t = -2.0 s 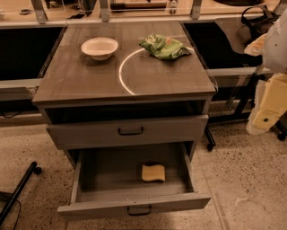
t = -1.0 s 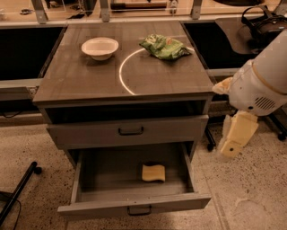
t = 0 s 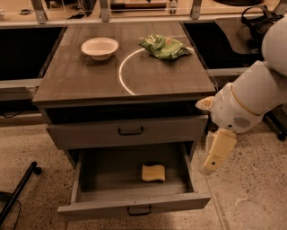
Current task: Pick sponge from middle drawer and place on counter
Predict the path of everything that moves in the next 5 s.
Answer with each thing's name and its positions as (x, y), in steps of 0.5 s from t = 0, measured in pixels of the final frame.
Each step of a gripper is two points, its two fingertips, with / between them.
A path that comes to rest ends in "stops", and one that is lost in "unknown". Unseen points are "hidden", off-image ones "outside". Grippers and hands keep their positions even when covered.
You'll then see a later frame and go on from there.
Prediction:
robot gripper: (196, 105)/(204, 172) (185, 118)/(192, 182) (175, 131)/(178, 189) (173, 134)/(176, 190) (171, 137)/(173, 191) (175, 142)/(177, 193) (175, 146)/(176, 194) (174, 149)/(173, 193) (170, 150)/(169, 193) (170, 151)/(167, 192) (170, 150)/(165, 190)

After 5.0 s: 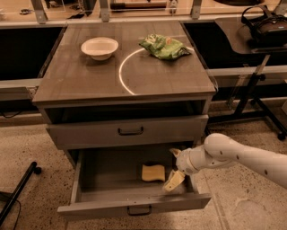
robot gripper: (170, 150)/(165, 190) (170, 150)/(162, 188) (168, 150)/(158, 187) (165, 152)/(155, 189) (161, 154)/(152, 189) (160, 155)/(151, 190) (157, 161)/(148, 189) (154, 165)/(148, 184) (153, 163)/(150, 181) (155, 160)/(154, 180) (159, 161)/(161, 182)

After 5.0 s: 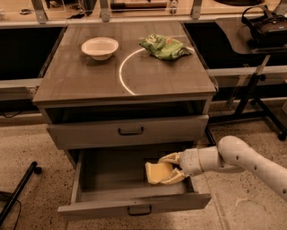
yellow sponge: (159, 172) (161, 170) (165, 164) (169, 156) (174, 148) (177, 127) (180, 105) (170, 94) (159, 82) (146, 70) (135, 62)
robot gripper: (159, 161)/(161, 182) (160, 158)/(164, 180) (164, 151)/(168, 174) (168, 143)/(173, 166) (172, 135)/(178, 159) (175, 113)/(182, 139) (178, 90)/(185, 117) (169, 78)/(174, 105) (159, 66)/(164, 93) (147, 56)/(148, 81) (138, 50)/(138, 71)

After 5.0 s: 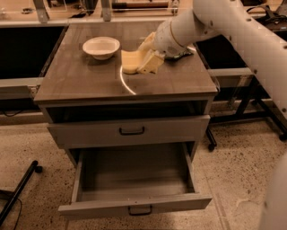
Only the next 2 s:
yellow sponge: (135, 62) (131, 61) (126, 60) (128, 65) (130, 71)
robot gripper: (138, 50)/(138, 71) (134, 50)/(133, 70) (129, 51)/(128, 68) (137, 43)/(135, 73) (145, 35)/(141, 79)

